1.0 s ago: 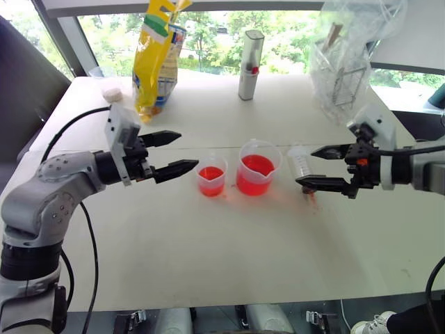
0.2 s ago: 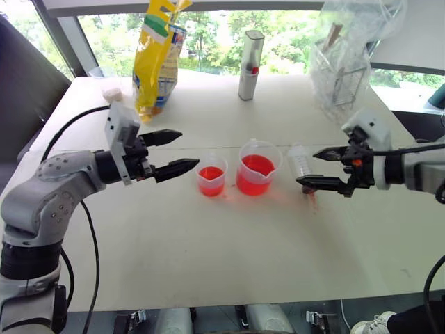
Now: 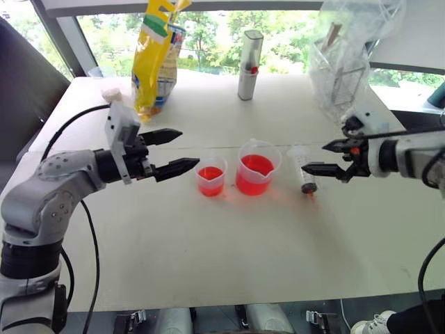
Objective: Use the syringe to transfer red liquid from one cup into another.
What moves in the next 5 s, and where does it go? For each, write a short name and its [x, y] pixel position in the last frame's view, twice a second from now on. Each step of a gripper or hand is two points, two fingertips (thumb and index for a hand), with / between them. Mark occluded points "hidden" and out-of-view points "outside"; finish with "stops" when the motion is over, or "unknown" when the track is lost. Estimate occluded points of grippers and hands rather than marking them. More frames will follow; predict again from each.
clear plastic syringe: [302, 169] [305, 170] [303, 169] [305, 102] [274, 106] [258, 131] [257, 136] [255, 138] [252, 139] [254, 135] [256, 134]
left gripper: [200, 159]/[183, 132] [206, 156]/[187, 129] [204, 159]/[184, 131] [204, 145]/[185, 118] [212, 128]/[196, 99] [230, 119]/[214, 90] [251, 114]/[235, 89] [260, 112]/[249, 95] [265, 109]/[261, 104] [268, 99]/[266, 97] [269, 96]/[267, 93]
right gripper: [301, 168]/[321, 148] [288, 164]/[307, 150] [289, 168]/[305, 153] [291, 98]/[308, 91] [259, 104]/[281, 99] [243, 131]/[265, 127] [243, 136]/[264, 131] stops

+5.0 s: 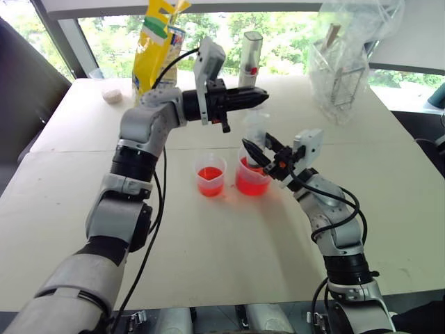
clear plastic syringe: [256, 134] [253, 134] [254, 124] [233, 127] [212, 131] [208, 131] [207, 136] [204, 138] [204, 136] [219, 120] [256, 142]
left gripper: [269, 96]/[267, 93] [261, 84]/[252, 70] [213, 74]/[194, 52] [208, 80]/[190, 59] [203, 86]/[185, 66] [210, 92]/[200, 79] [210, 97]/[207, 93] [206, 104]/[203, 99] [203, 110]/[198, 102] [202, 129]/[185, 104] [201, 139]/[184, 114]
right gripper: [242, 139]/[264, 132] [240, 143]/[261, 135] [241, 131]/[263, 124] [219, 136]/[242, 127] [198, 140]/[220, 130] [195, 141]/[216, 130] [193, 145]/[215, 134] [190, 143]/[211, 131] [189, 138]/[211, 126] [204, 125]/[227, 115] [241, 142]/[261, 131]
hand on the right: outside outside outside outside outside [444, 161]/[435, 168] [443, 158]/[431, 164] [442, 151]/[426, 158] outside outside outside

